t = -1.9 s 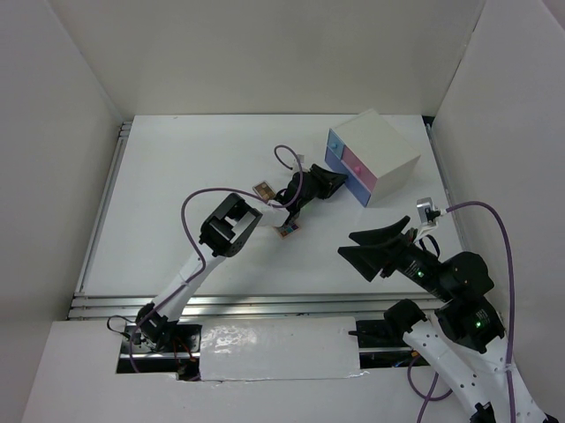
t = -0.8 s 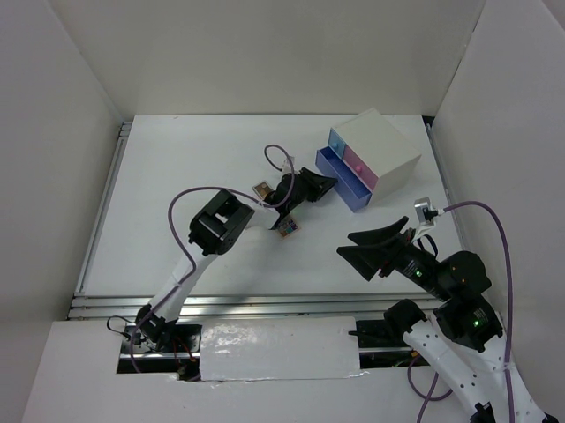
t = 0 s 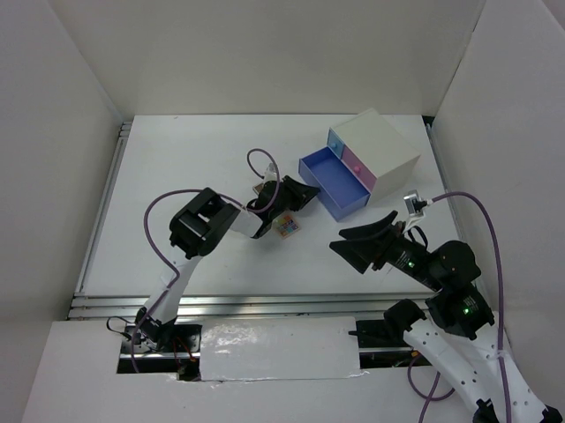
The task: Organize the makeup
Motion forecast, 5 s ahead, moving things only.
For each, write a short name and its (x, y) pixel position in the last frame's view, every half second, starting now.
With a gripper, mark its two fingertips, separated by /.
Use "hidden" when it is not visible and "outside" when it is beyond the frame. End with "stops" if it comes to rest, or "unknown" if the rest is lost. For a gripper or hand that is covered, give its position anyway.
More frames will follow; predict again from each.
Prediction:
multicoloured square eyeshadow palette: (285, 226) (285, 226) (285, 226) (285, 226) (284, 226) hidden hidden (332, 190) hidden hidden hidden
robot's left gripper: (314, 192)/(317, 187) (307, 190)/(318, 176) (234, 170)/(255, 151) (183, 228)/(214, 222) (186, 228)/(215, 226) (186, 226)/(215, 225) (186, 226)/(214, 226) (189, 227)/(217, 227) (180, 227)/(209, 224) stops
robot's right gripper: (329, 239)/(338, 229) (324, 235)/(334, 226) (301, 215)/(323, 210) (283, 219)/(309, 211) (277, 235)/(301, 225) (276, 234)/(296, 224) (316, 182)/(338, 171) (326, 180)/(353, 168) (260, 181)/(286, 171) (263, 201)/(277, 195) (260, 204)/(279, 195)

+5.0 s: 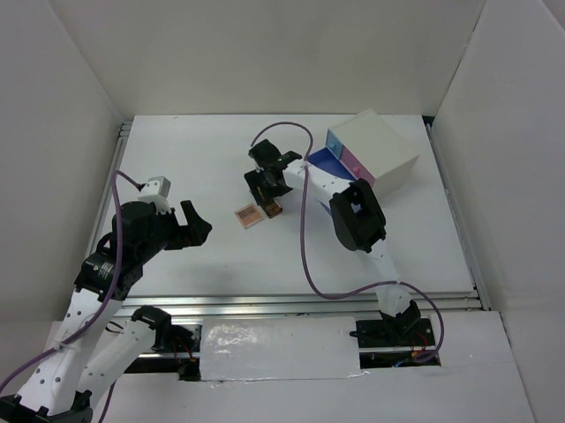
long brown eyeshadow palette: (267, 201) (261, 206) (260, 208) (264, 206) (268, 204) (286, 201) (319, 187) (331, 188) stops
robot's right gripper: (260, 203)/(280, 195) (255, 209)/(274, 201) (255, 212)/(273, 203) (266, 212)/(285, 203) (270, 212)/(284, 204) (275, 212)/(289, 205) (329, 174)/(346, 170) (279, 184)/(306, 174) (225, 228)/(248, 215) (231, 225)/(254, 210) (237, 225)/(254, 214)

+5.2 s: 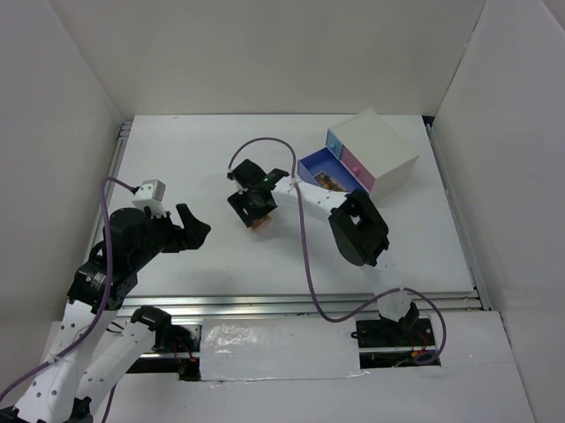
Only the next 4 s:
wide blue drawer: (334, 184) (334, 184) (334, 184) (337, 183) (354, 176) (359, 172) hidden (358, 173) (358, 173)
peach square eyeshadow palette: (258, 220) (317, 180) (329, 185) hidden hidden hidden hidden hidden hidden
robot's left gripper: (181, 227)/(210, 225) (181, 227)/(210, 225) (181, 227)/(210, 225) (181, 227)/(210, 225) (181, 227)/(210, 225) (182, 227)/(210, 225) (175, 227)/(205, 223) (130, 224)/(165, 211) (105, 240)/(140, 223)
robot's right gripper: (249, 223)/(266, 211) (316, 179)/(336, 171) (309, 179)/(336, 172) (302, 192)/(311, 189) (335, 179)/(343, 178) (341, 172)/(349, 171) (285, 179)/(316, 169) (361, 201)/(394, 201) (401, 223)/(430, 224)

